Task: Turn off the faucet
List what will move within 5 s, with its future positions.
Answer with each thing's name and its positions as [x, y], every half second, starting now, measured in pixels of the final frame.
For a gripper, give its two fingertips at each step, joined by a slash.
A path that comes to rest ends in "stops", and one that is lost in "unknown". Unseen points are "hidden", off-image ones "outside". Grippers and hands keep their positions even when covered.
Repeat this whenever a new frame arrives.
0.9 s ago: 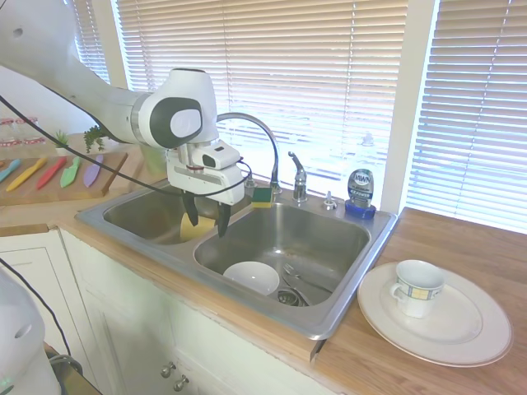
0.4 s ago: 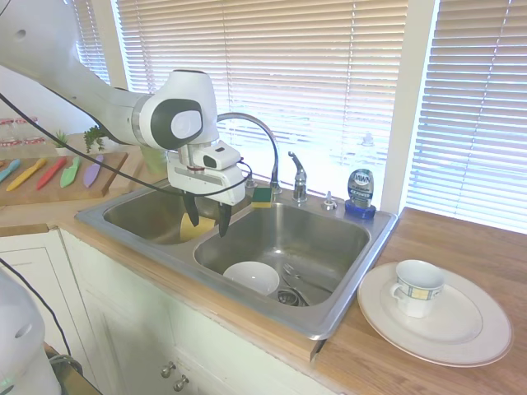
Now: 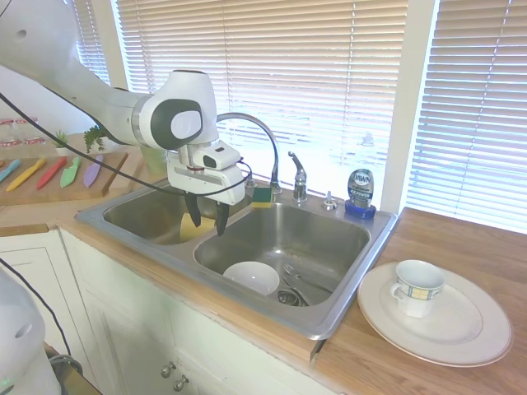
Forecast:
chrome faucet lever handle: [298, 166] [298, 166] [298, 166] [298, 166] [298, 166] [298, 166] [298, 166] [298, 166] [298, 167] [297, 173] [296, 177]
gripper: [222, 231]/[200, 222] [217, 228]/[205, 224] [214, 223]/[213, 223] [237, 199]/[237, 199] [277, 159]/[277, 159] [284, 136]/[284, 136] [294, 144]/[294, 144] [298, 153]/[298, 153] [296, 154]/[296, 154] [289, 163]/[289, 163] [282, 176]/[282, 176]

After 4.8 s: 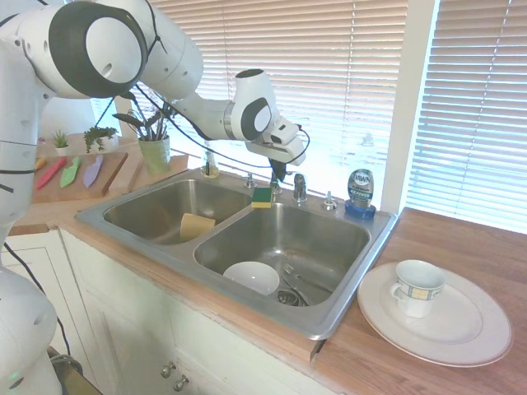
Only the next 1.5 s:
gripper: [283, 175]/[283, 175] [277, 186]/[277, 186] [249, 214]/[249, 214] [204, 222]/[204, 222]

